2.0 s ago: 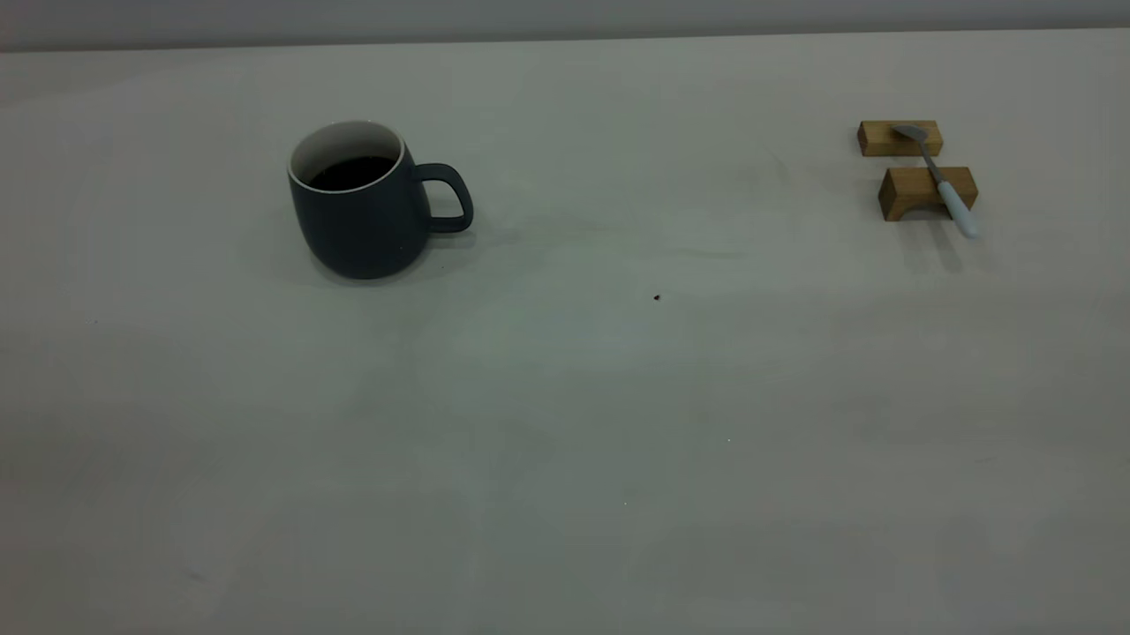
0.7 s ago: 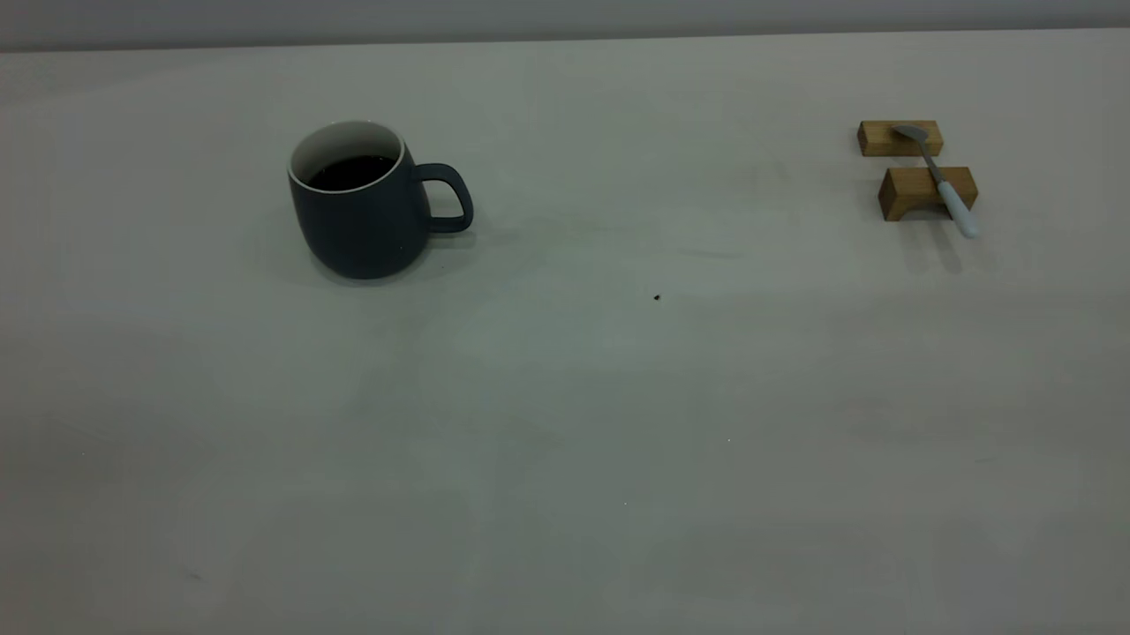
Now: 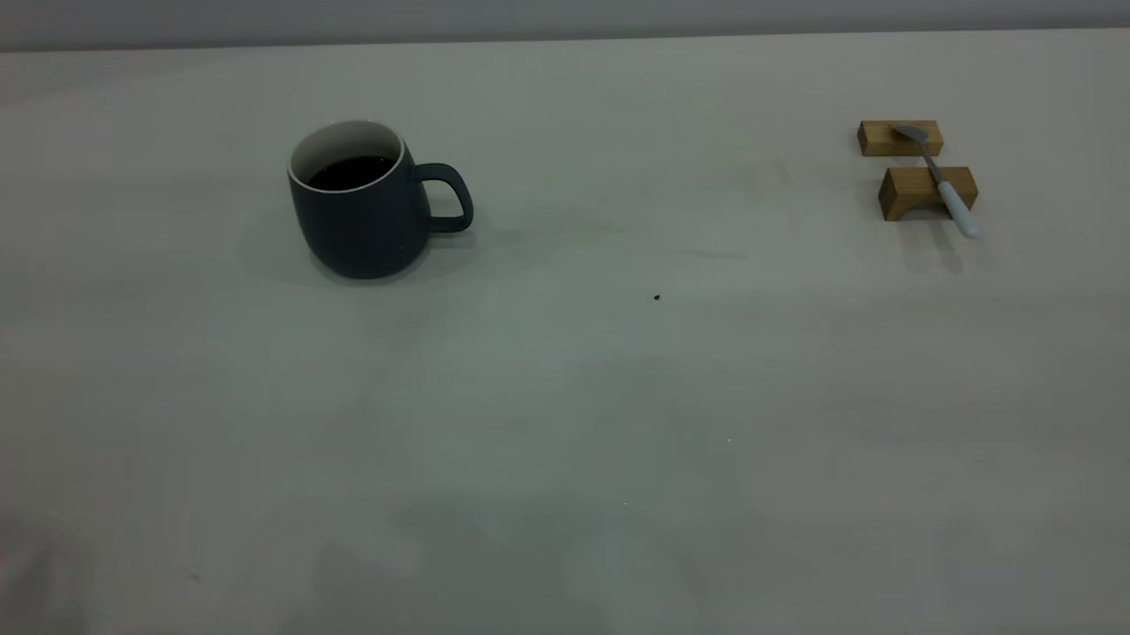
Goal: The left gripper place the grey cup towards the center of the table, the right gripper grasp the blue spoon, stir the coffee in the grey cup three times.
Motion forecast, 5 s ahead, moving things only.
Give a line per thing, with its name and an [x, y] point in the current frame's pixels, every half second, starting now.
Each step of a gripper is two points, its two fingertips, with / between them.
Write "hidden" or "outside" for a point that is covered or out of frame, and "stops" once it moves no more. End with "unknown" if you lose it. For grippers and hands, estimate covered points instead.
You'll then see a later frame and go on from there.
dark grey cup: [371, 199] [371, 199] [383, 198] [398, 197] [433, 194] [529, 185] [626, 180] [657, 180] stops
robot's left gripper: outside outside [72, 84]/[118, 128] [251, 149]/[258, 201] [343, 166]/[341, 218] [455, 155]/[459, 210] [559, 146]/[569, 202] [549, 149]/[558, 203] outside outside outside

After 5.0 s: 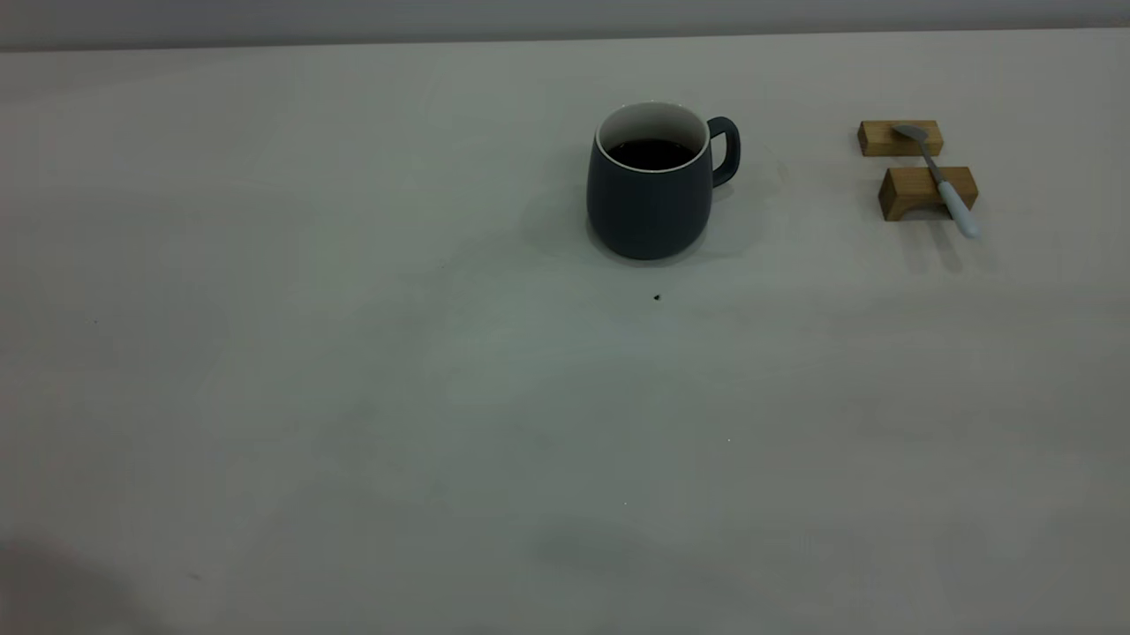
robot's right gripper: outside outside outside outside outside outside [1096, 179]/outside [967, 174]/[1037, 164] [943, 194]/[1008, 182] [935, 177]/[999, 165] [924, 220]/[986, 208]

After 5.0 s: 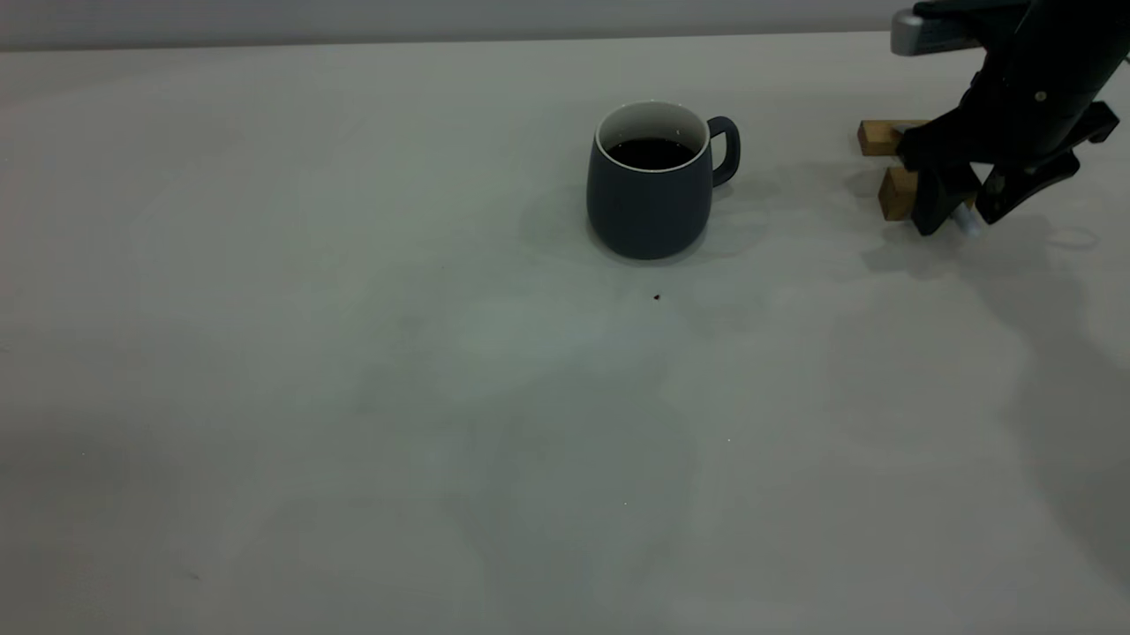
blue-handled spoon: [941, 182] [942, 180] [953, 139] [790, 57] [702, 6] [665, 8] [652, 58] [656, 106] [671, 103] [687, 119] [644, 97]
robot's right gripper: [924, 223]/[985, 211] [925, 237]/[977, 225] [965, 216]/[977, 213] [793, 105]/[806, 112] outside outside outside [627, 47]/[625, 56] [622, 32]/[620, 42] [677, 80]/[677, 90] [617, 44]/[616, 54]

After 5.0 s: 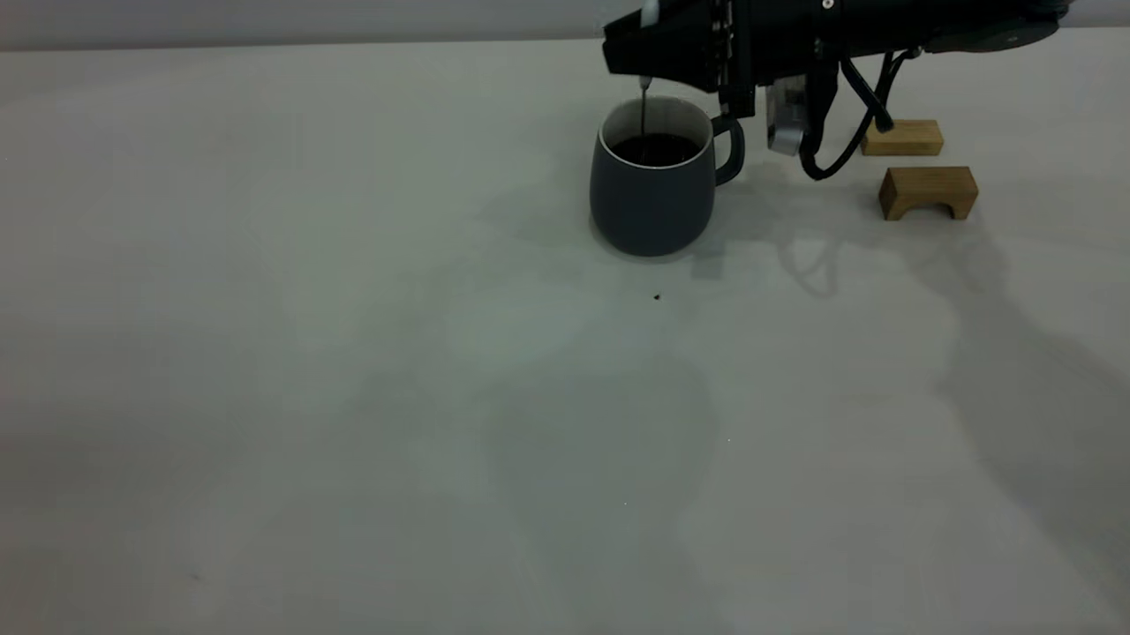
blue-handled spoon: [644, 97] [702, 116] [630, 102] [684, 108] [693, 120] [681, 134] [645, 147] stops
robot's right gripper: [617, 44]/[616, 54] [679, 66]/[680, 77] [606, 44]/[605, 55] [665, 36]/[664, 47] [667, 81]/[668, 93] [663, 85]/[669, 127] [624, 6]/[668, 99] outside outside outside outside

